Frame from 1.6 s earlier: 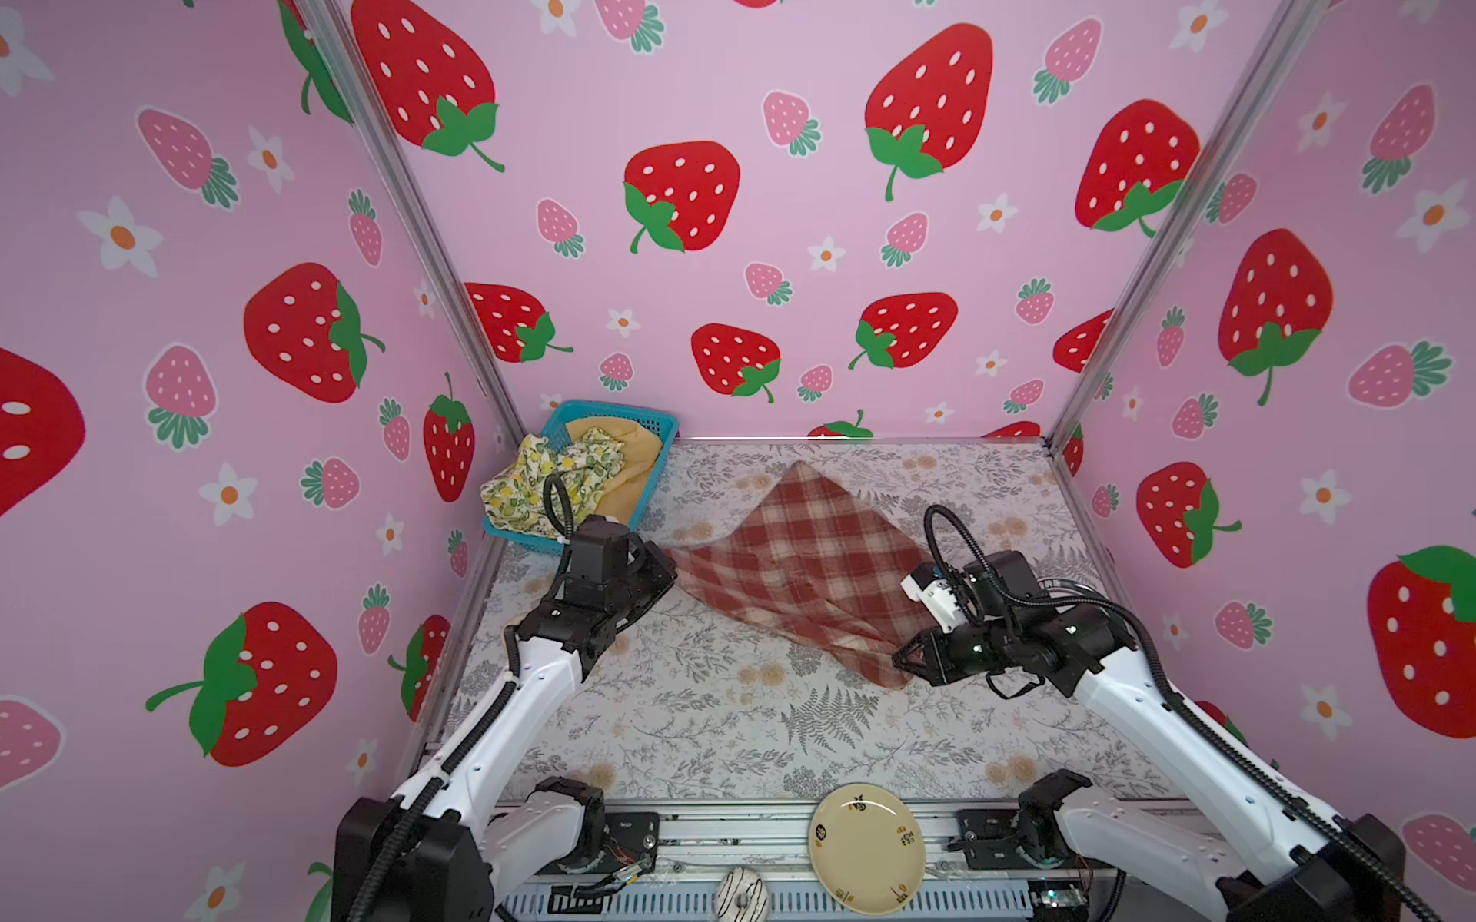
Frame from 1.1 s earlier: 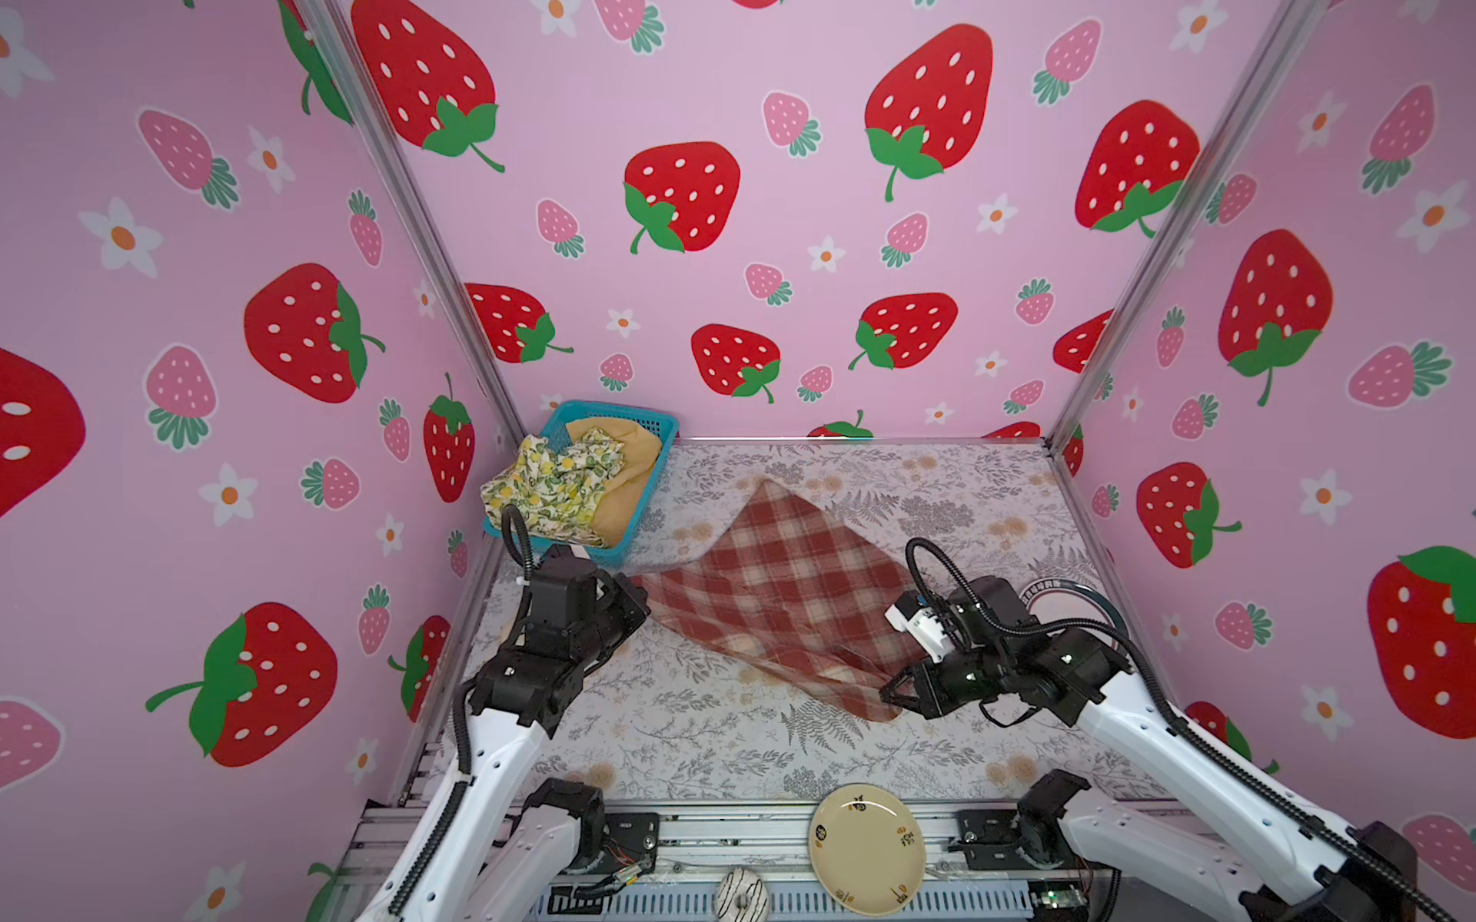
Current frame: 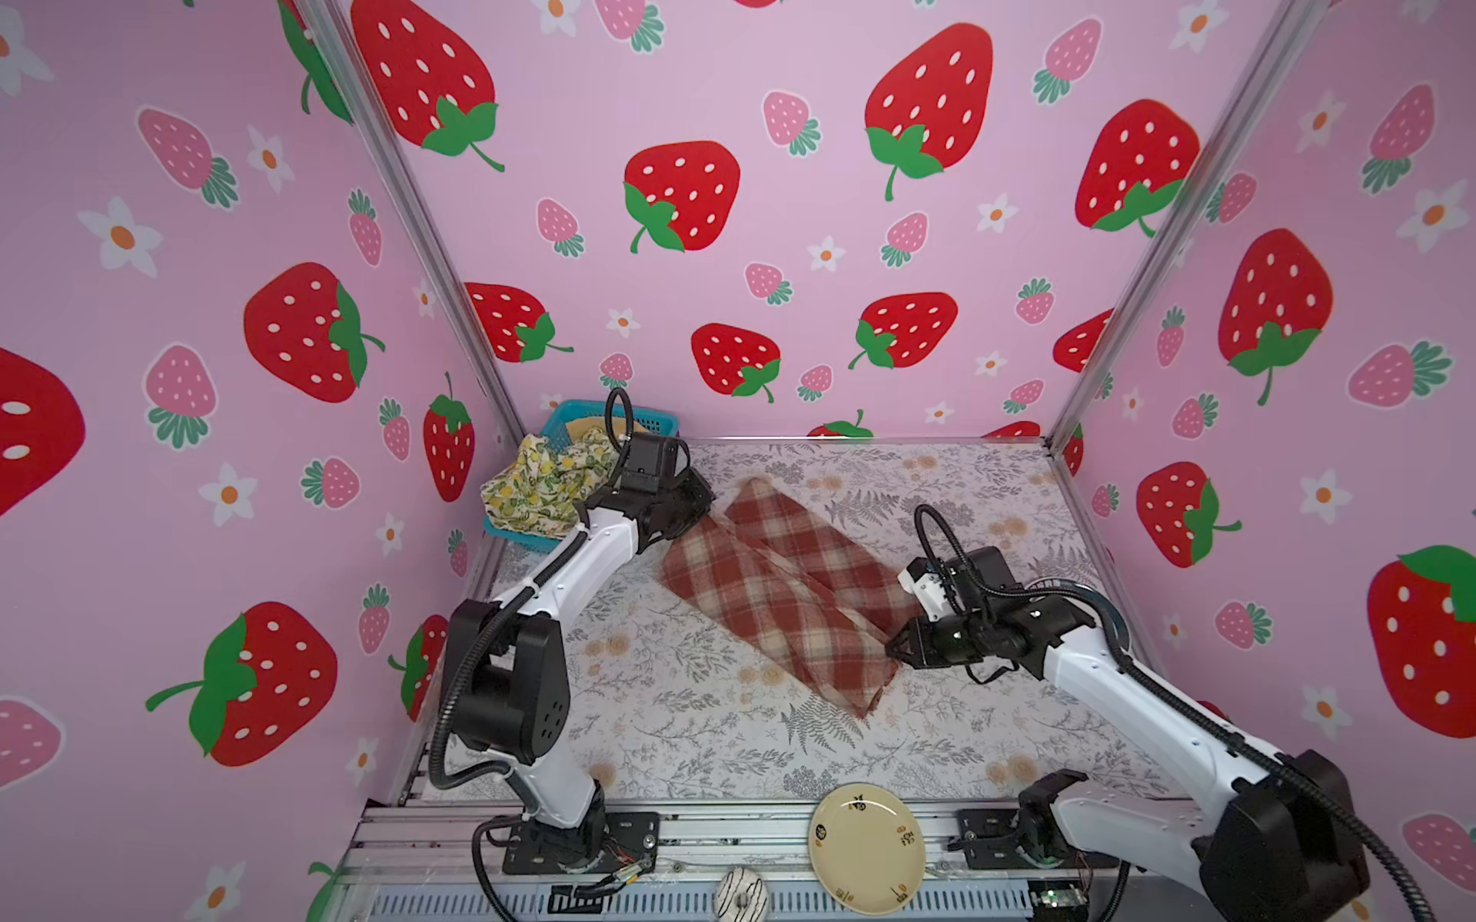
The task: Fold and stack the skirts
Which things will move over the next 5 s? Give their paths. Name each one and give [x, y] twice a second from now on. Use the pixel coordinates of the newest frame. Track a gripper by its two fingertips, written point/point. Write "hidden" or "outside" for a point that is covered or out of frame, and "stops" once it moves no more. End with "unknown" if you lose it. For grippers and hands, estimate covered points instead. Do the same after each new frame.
robot's left gripper: [707, 499]/[708, 498] [729, 481]/[730, 480] [736, 473]/[737, 472] [744, 471]/[744, 470] [749, 472]/[755, 465] [738, 482]/[768, 449] [722, 528]/[753, 496] [719, 574]/[750, 541] [727, 589]/[758, 553] [744, 534]/[774, 503] [739, 522]/[770, 492]
robot's right gripper: [885, 651]/[889, 652] [893, 615]/[897, 616] [898, 596]/[902, 596] [903, 589]/[908, 590] [909, 585]/[914, 586] [892, 576]/[920, 579] [845, 608]/[875, 612] [852, 576]/[894, 584] [857, 560]/[901, 566] [855, 619]/[899, 625] [861, 619]/[905, 627]

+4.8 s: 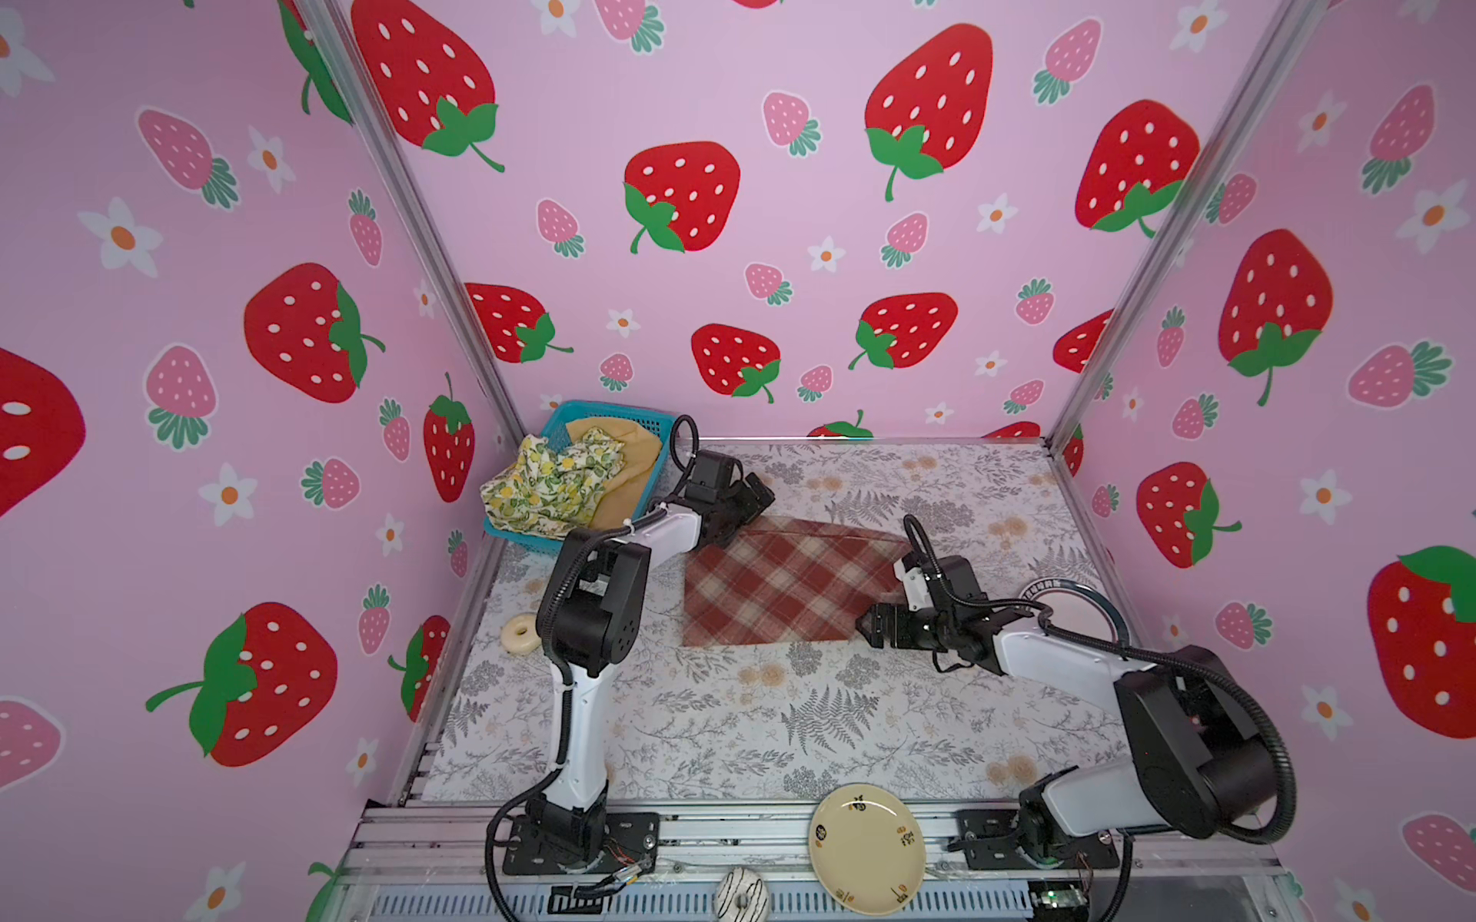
red plaid skirt: [800, 581] [800, 581] [800, 581] [803, 581] [803, 581] [803, 581] [816, 580] [835, 578] stops
robot's left gripper: [740, 521]/[770, 491] [739, 508]/[770, 478] [791, 563]/[823, 536] [789, 622]/[820, 594] [790, 622]/[820, 595] [790, 622]/[820, 595] [791, 597]/[829, 575] [800, 591]/[847, 585] [831, 592]/[876, 584] [861, 607]/[902, 595] [848, 594]/[888, 581]
robot's right gripper: [859, 620]/[902, 627] [868, 574]/[912, 582] [887, 556]/[930, 569] [896, 581]/[941, 593] [894, 584]/[932, 594] [901, 583]/[908, 585] [921, 579]/[925, 580] [934, 552]/[938, 553] [930, 543]/[933, 544] [928, 526]/[932, 527] [922, 528]/[925, 529]

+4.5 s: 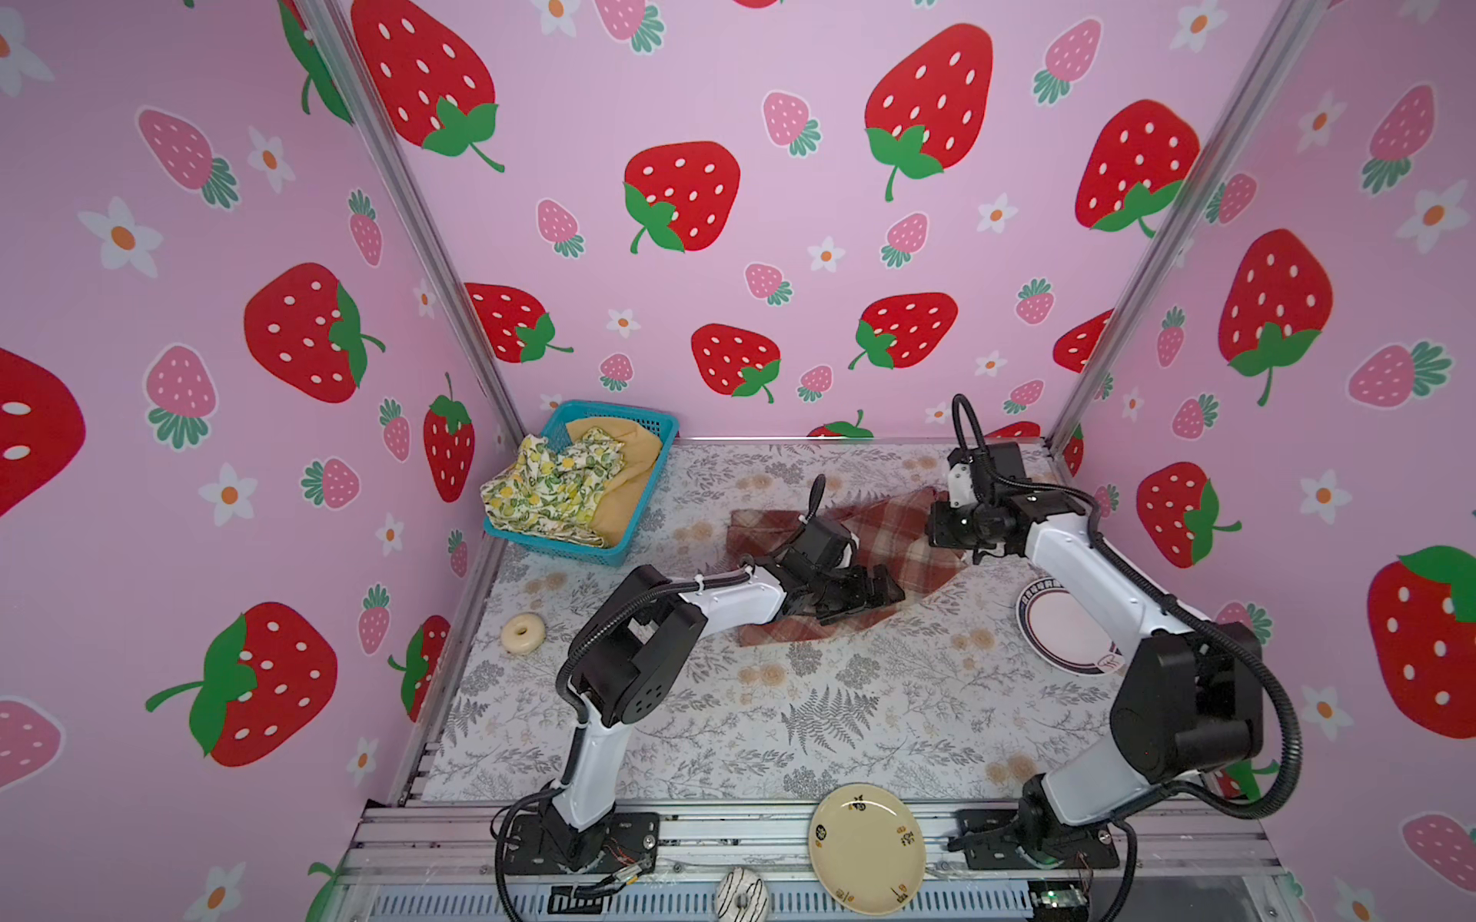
red plaid skirt: [837, 567] [837, 567] [829, 569] [814, 571] [799, 569] stops
robot's left gripper: [861, 607]/[902, 595] [848, 594]/[888, 581] [745, 571]/[786, 554] [745, 575]/[786, 559] [754, 569]/[793, 553] [752, 569]/[792, 553] [743, 574]/[784, 558] [730, 561]/[772, 545] [777, 551]/[818, 535] [797, 565]/[837, 548] [769, 591]/[807, 571]
robot's right gripper: [928, 526]/[932, 527] [922, 528]/[925, 529] [899, 525]/[902, 525] [853, 532]/[856, 532] [804, 540]/[807, 541] [786, 537]/[795, 542] [771, 543]/[786, 556] [760, 512]/[778, 541] [802, 442]/[819, 470] [800, 476]/[820, 503] [805, 494]/[825, 519]

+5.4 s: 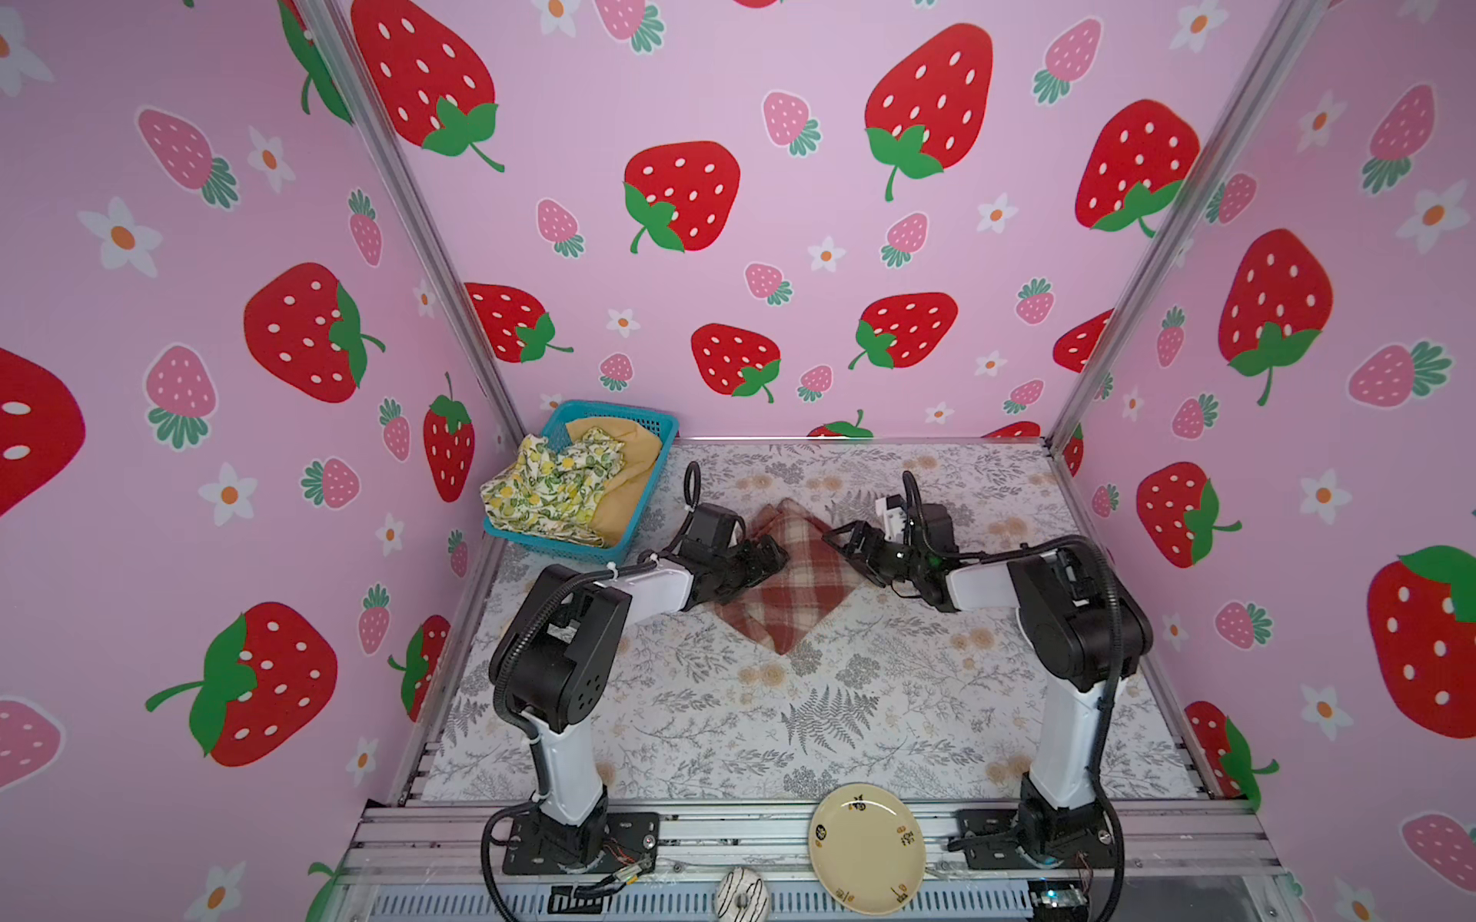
robot's left gripper: [749, 577]/[785, 556] [746, 545]/[785, 526] [738, 532]/[776, 511] [729, 589]/[763, 562] [727, 596]/[759, 569] [735, 537]/[766, 511] [731, 554]/[760, 527] [730, 533]/[759, 506] [732, 533]/[759, 505] [724, 542]/[753, 515] [722, 570]/[751, 543]
robot's right gripper: [825, 533]/[844, 556] [799, 589]/[823, 607] [800, 522]/[829, 532] [780, 518]/[805, 529] [784, 527]/[809, 539] [793, 543]/[819, 549] [768, 597]/[797, 599] [767, 606]/[796, 607] [766, 606]/[799, 607] [807, 561]/[851, 562] [819, 581]/[864, 582]

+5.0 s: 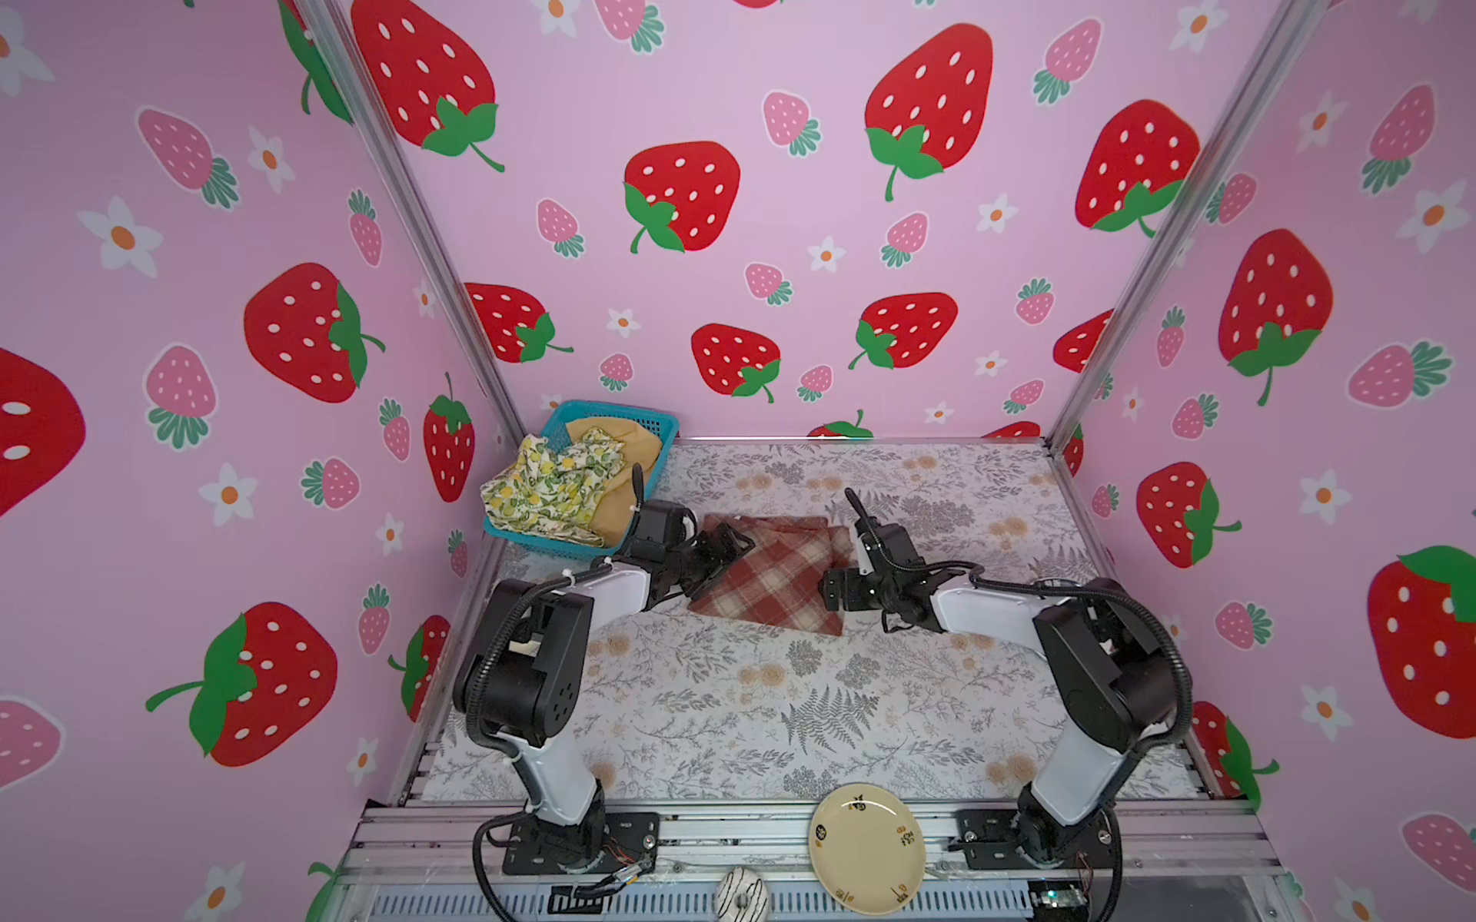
red plaid skirt: [768, 574] [768, 574] [768, 574] [834, 548] [895, 517] [928, 507] [943, 502] stops
robot's left gripper: [722, 571]/[751, 543] [721, 577]/[749, 551] [724, 574]/[751, 548] [717, 549]/[748, 523] [706, 550]/[740, 524] [682, 545]/[717, 517] [649, 505]/[688, 473] [572, 469]/[615, 437] [540, 484]/[585, 462] [532, 495]/[575, 475] [547, 496]/[562, 490]
robot's right gripper: [820, 580]/[866, 582] [804, 569]/[843, 572] [821, 573]/[826, 573] [887, 532]/[890, 532] [948, 501]/[951, 501] [986, 481]/[992, 479] [968, 461]/[1020, 455] [915, 443]/[971, 441] [880, 486]/[933, 483] [864, 507]/[914, 504] [855, 519]/[905, 517]

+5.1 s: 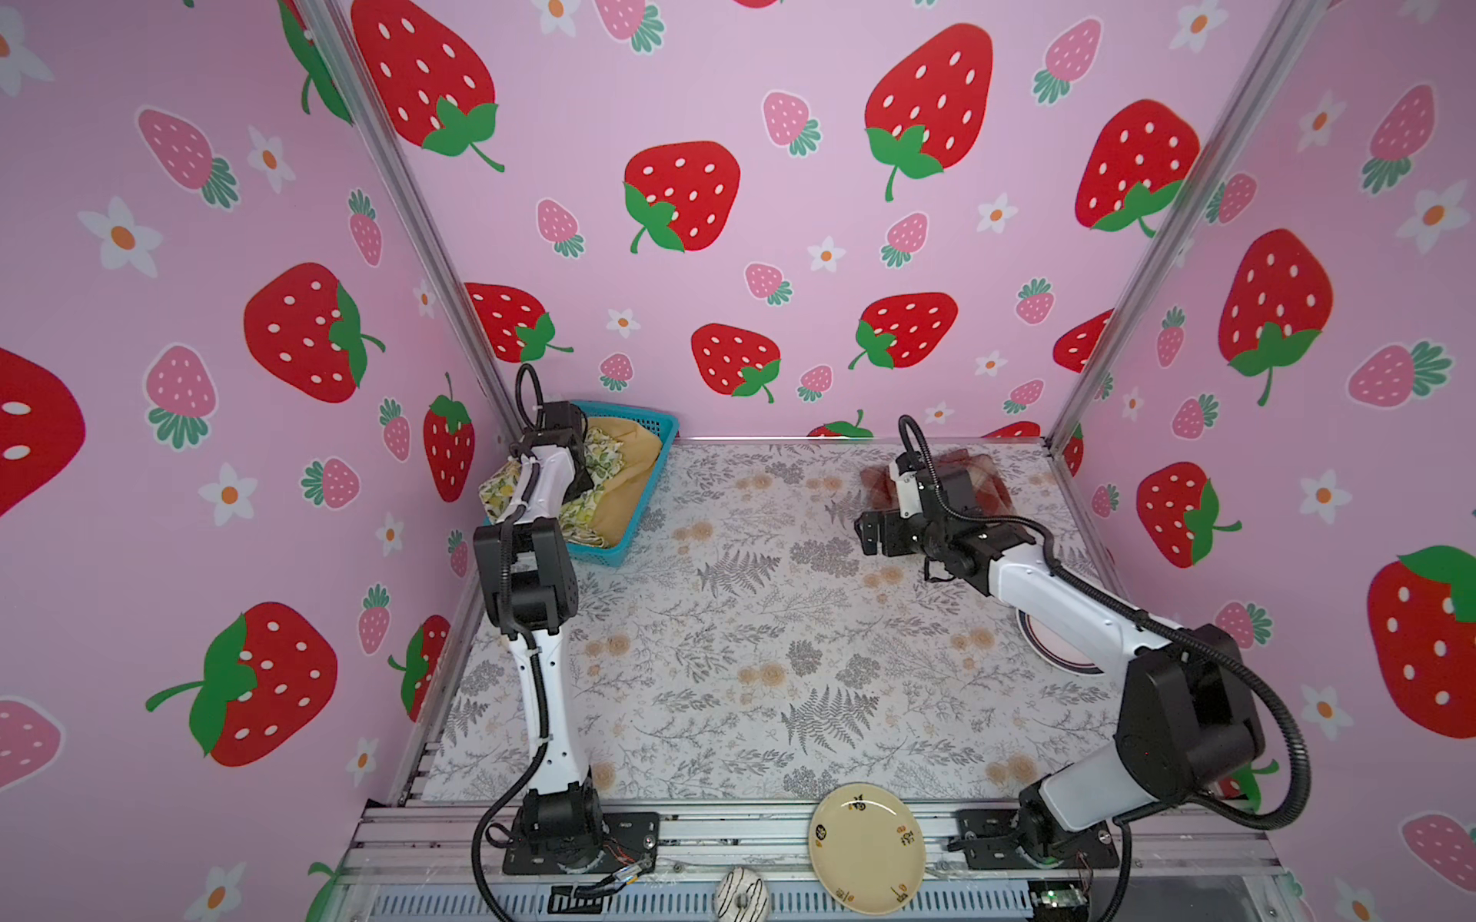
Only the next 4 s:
yellow lemon-print skirt: [551, 486] [550, 483] [577, 491] [683, 507] [729, 546] [833, 574] stops
robot's left gripper: [554, 493]/[558, 492] [553, 456]/[553, 456] [604, 428]/[604, 428] [739, 432]/[740, 432] [857, 544]/[857, 544] [942, 539]/[950, 538] [790, 509]/[826, 490] [713, 575]/[749, 550] [691, 590]/[723, 563]
robot's right gripper: [854, 521]/[904, 519] [854, 517]/[902, 515] [854, 515]/[903, 514] [872, 501]/[925, 502] [926, 512]/[983, 520] [966, 517]/[1026, 529] [910, 536]/[965, 535] [790, 629]/[842, 603] [762, 651]/[811, 623]

